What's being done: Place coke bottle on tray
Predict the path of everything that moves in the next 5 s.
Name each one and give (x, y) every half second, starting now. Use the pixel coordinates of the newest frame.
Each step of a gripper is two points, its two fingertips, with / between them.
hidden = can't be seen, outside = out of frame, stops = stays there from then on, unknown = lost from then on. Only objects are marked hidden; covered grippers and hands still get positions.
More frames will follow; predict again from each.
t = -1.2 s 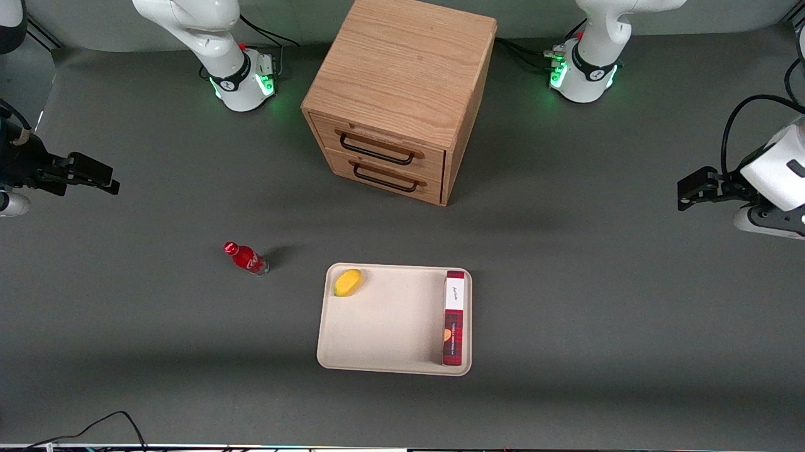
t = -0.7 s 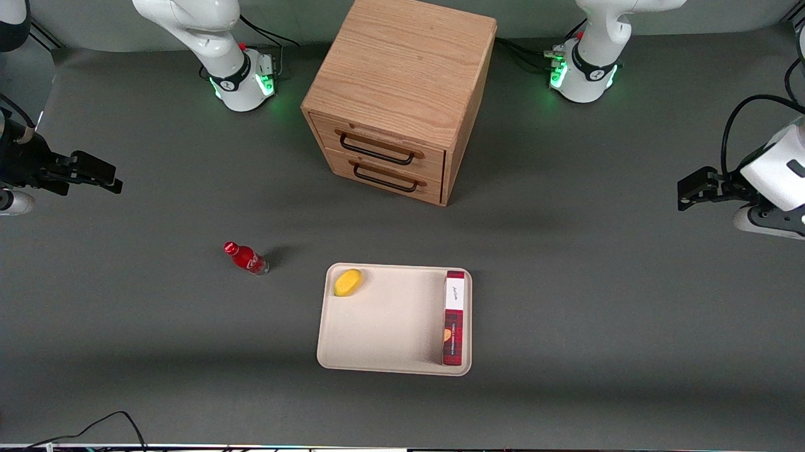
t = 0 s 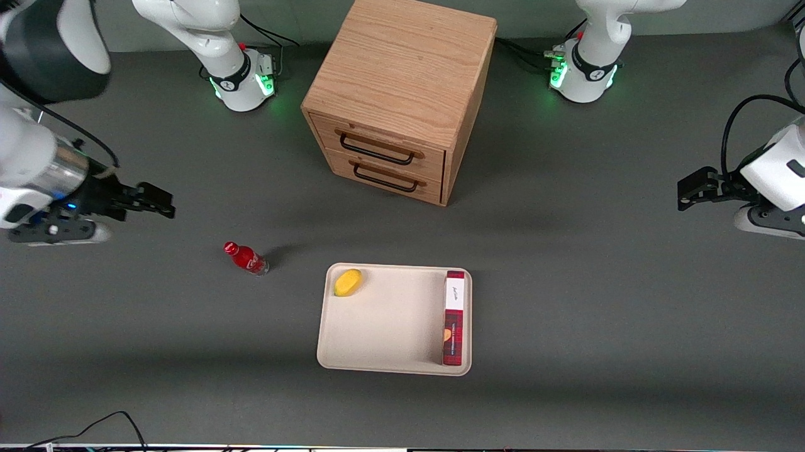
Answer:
red coke bottle: (248, 259) (248, 259) (248, 259) (248, 259) (248, 259) (248, 259) (225, 248) (189, 230) (160, 201) (239, 250) (301, 295)
gripper: (126, 216)/(171, 214) (184, 238)/(224, 236) (202, 246)/(239, 243) (209, 253)/(246, 250) (221, 252)/(249, 250) (230, 253)/(243, 252) (220, 252)/(233, 251) (164, 220)/(181, 220) (121, 183)/(141, 183) (215, 244)/(233, 239) (280, 294)/(295, 288)

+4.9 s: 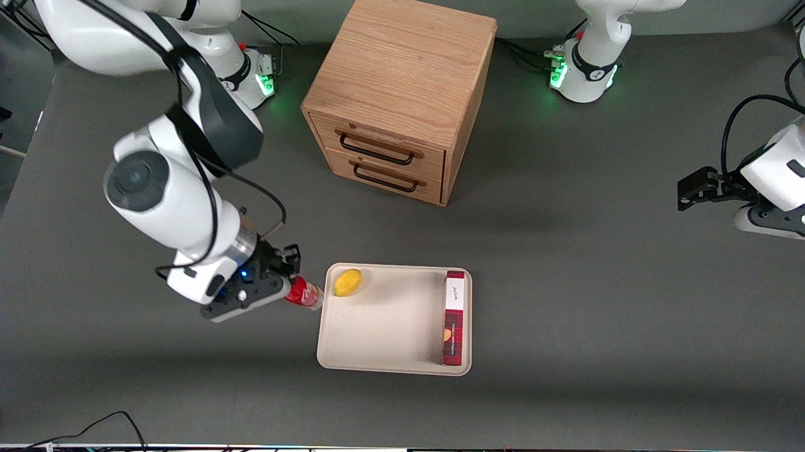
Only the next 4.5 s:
red coke bottle: (299, 291) (310, 319) (328, 326) (337, 336) stops
gripper: (276, 286)/(292, 280) (289, 316)/(303, 311) (309, 320)/(322, 315) (318, 329)/(331, 325) (316, 332)/(339, 324) (299, 334)/(338, 321) (248, 290)/(293, 277) (181, 237)/(229, 231) (123, 188)/(173, 182) (113, 179)/(163, 173)

